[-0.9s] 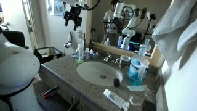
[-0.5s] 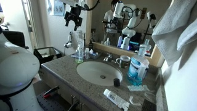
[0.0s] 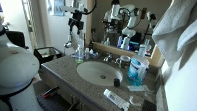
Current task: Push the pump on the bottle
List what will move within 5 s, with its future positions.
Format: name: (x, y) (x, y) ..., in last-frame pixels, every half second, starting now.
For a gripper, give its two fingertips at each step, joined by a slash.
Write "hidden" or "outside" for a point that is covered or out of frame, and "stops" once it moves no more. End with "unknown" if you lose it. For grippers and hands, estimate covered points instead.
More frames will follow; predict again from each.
gripper: (78, 34)/(71, 32) (81, 38)/(75, 35) (81, 40)/(78, 38) (80, 40)/(80, 40) (80, 43)/(80, 43) (80, 44)/(79, 44) stops

